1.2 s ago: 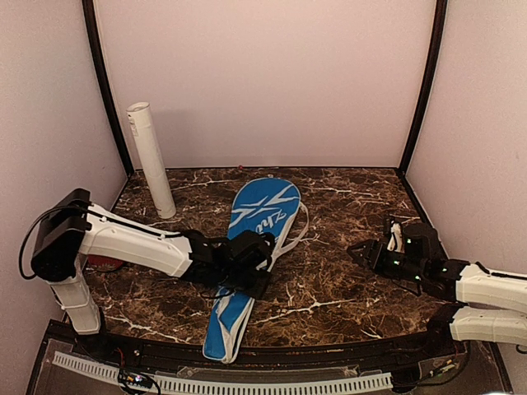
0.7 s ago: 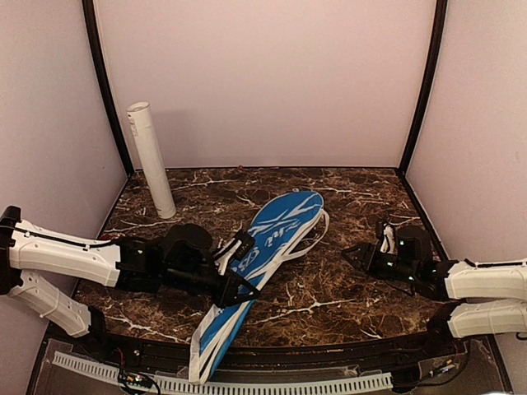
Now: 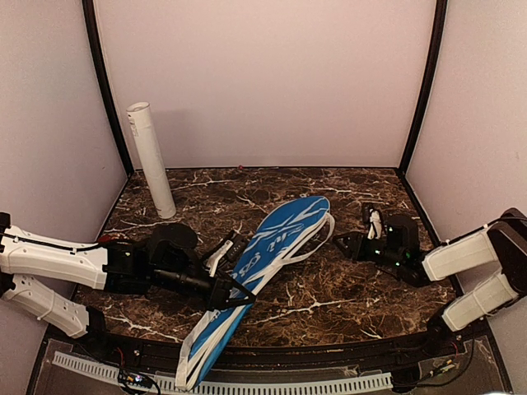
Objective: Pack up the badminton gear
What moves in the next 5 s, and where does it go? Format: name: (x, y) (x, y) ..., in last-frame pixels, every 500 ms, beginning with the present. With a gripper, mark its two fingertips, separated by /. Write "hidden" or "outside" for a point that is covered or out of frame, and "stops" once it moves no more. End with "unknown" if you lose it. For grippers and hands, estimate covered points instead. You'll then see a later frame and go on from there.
blue badminton racket bag: (255, 276) (255, 276) (255, 276) (255, 276) (257, 277) (262, 277) (277, 281) (284, 283) stops
robot's left gripper: (254, 299)/(254, 299) (253, 299)/(254, 300) (253, 300)/(254, 300) (253, 300)/(253, 300) (252, 300)/(253, 300) (258, 304)/(258, 305) (278, 285)/(285, 291) (300, 254)/(313, 259) (315, 253)/(331, 261) (320, 259)/(334, 266) (326, 264)/(327, 264)
robot's right gripper: (334, 239)/(343, 240) (328, 232)/(336, 230) (322, 228)/(327, 226) (322, 228)/(326, 226) (325, 225)/(325, 225) (309, 248)/(309, 248) (310, 284)/(311, 284) (313, 281)/(314, 280) (314, 280)/(314, 280) (315, 281)/(315, 281) (315, 286)/(315, 286)

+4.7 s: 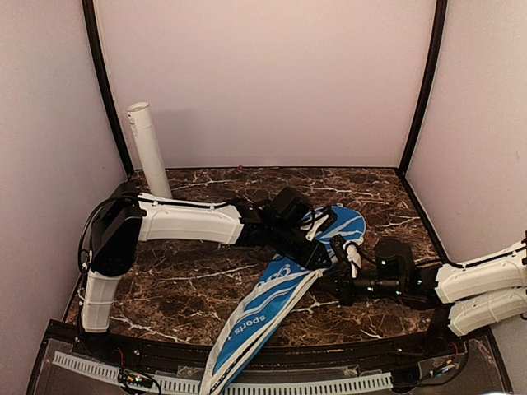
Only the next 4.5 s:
blue badminton racket bag: (287, 284) (287, 286) (275, 285) (259, 273) (245, 253) stops
robot's left gripper: (325, 263)/(329, 266) (324, 264)/(325, 264) (307, 261)/(308, 261) (279, 236)/(279, 236) (257, 213)/(257, 213) (251, 204)/(265, 205) (229, 197)/(248, 204) (150, 227)/(171, 225) (98, 223)/(123, 214) (99, 226)/(126, 220)
robot's right gripper: (315, 282)/(316, 282) (311, 293)/(312, 293) (296, 319)/(296, 319) (281, 345)/(281, 344) (287, 358)/(287, 358) (284, 368)/(286, 356) (280, 323)/(295, 300) (345, 225)/(370, 228) (404, 210)/(430, 218) (407, 211)/(434, 217)

